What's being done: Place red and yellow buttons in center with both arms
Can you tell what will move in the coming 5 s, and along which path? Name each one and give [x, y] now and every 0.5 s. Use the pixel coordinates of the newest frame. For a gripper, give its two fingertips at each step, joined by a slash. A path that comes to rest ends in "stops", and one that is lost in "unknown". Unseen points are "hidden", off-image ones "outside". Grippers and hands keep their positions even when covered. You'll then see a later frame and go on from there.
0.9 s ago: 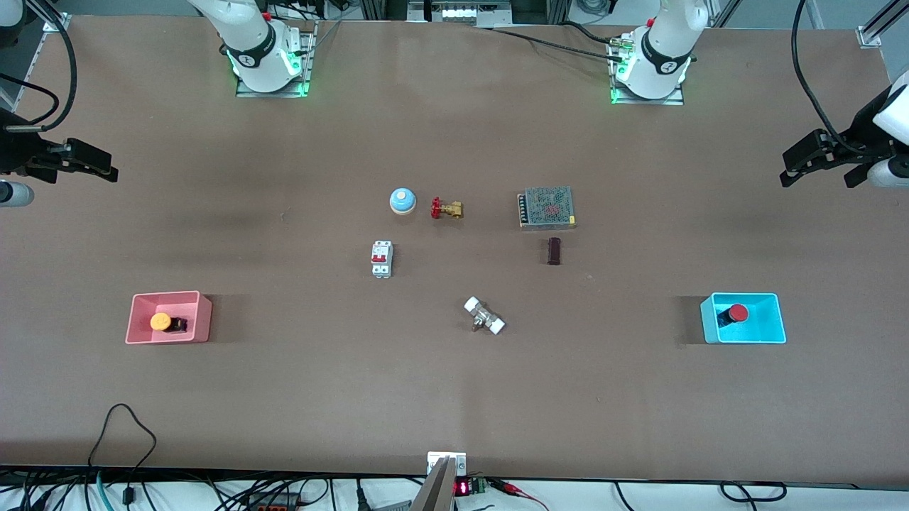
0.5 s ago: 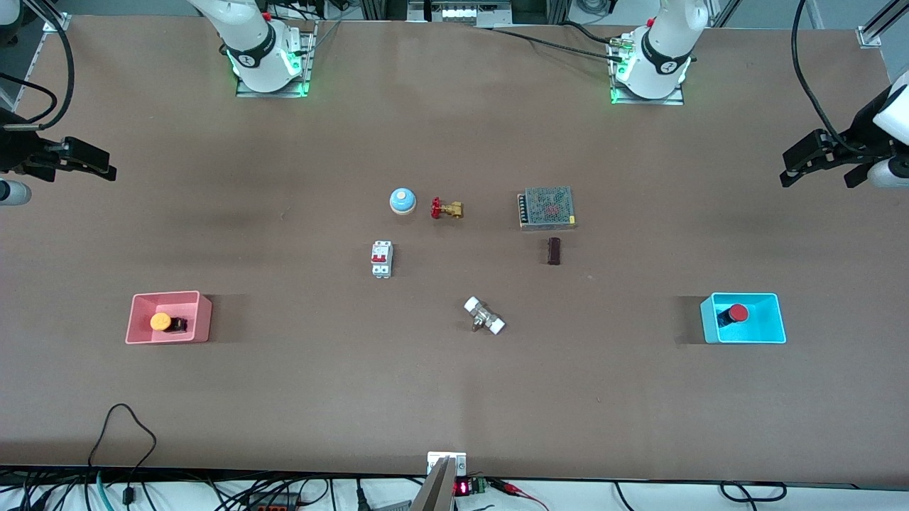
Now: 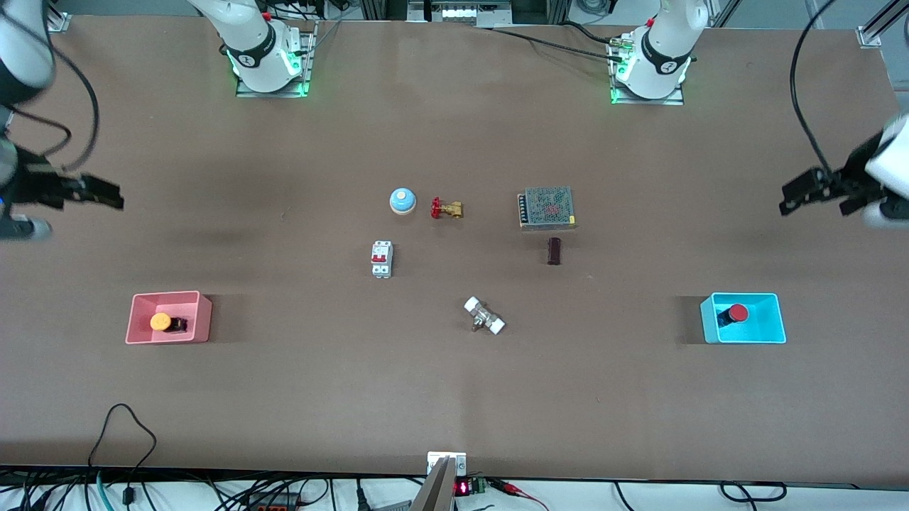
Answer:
yellow push button: [168, 322] [168, 322] [168, 322] [168, 322] [168, 322] [166, 322] [164, 318] [162, 312] [200, 305] [291, 298] [331, 293]
red push button: [733, 314] [733, 314] [733, 314] [733, 314] [736, 315] [753, 315] [729, 310] [676, 301] [629, 296] [606, 298] [606, 298]
robot's left gripper: [783, 213]/[839, 214] [774, 275]/[822, 276] [748, 301]/[791, 302] [726, 309]/[765, 310] [726, 311]/[751, 311] [744, 317]/[762, 317] [746, 301]/[765, 302] [678, 295]/[696, 294] [621, 293]/[638, 291] [597, 296]/[615, 293] [608, 309]/[641, 301]
robot's right gripper: [65, 207]/[119, 206] [104, 280]/[151, 281] [128, 314]/[171, 312] [139, 322]/[180, 318] [145, 323]/[185, 319] [156, 325]/[180, 322] [157, 327]/[173, 325] [127, 309]/[144, 307] [194, 310]/[210, 306] [298, 303]/[313, 300] [324, 296]/[339, 293]

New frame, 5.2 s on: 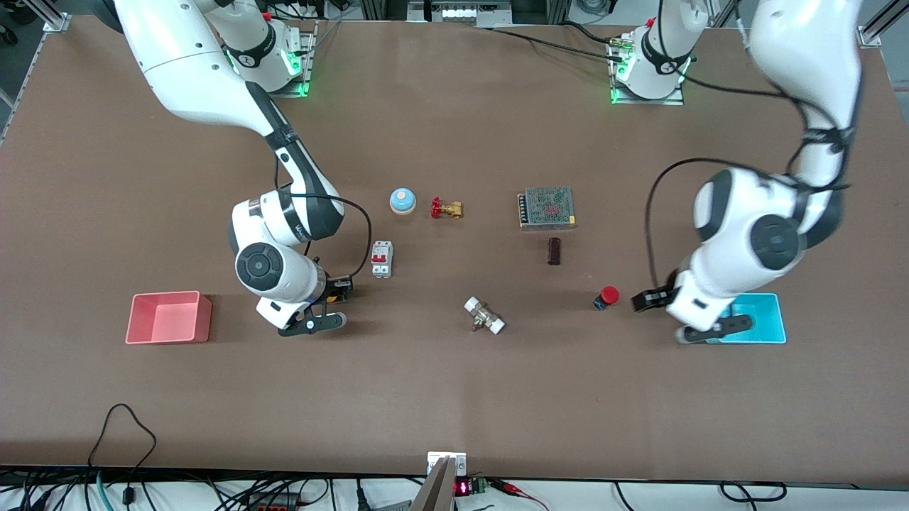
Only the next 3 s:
robot's left gripper: [637, 308]/[674, 300] [696, 287]/[741, 283] [746, 257]/[796, 257] [786, 205]/[844, 206] [810, 189]/[870, 189] [818, 183]/[880, 183] [817, 183]/[879, 183]
robot's right gripper: [326, 296]/[340, 293] [318, 296]/[354, 294] [280, 285]/[325, 284] [184, 260]/[234, 264] [71, 219]/[127, 220] [57, 174]/[114, 175] [56, 169]/[113, 170]

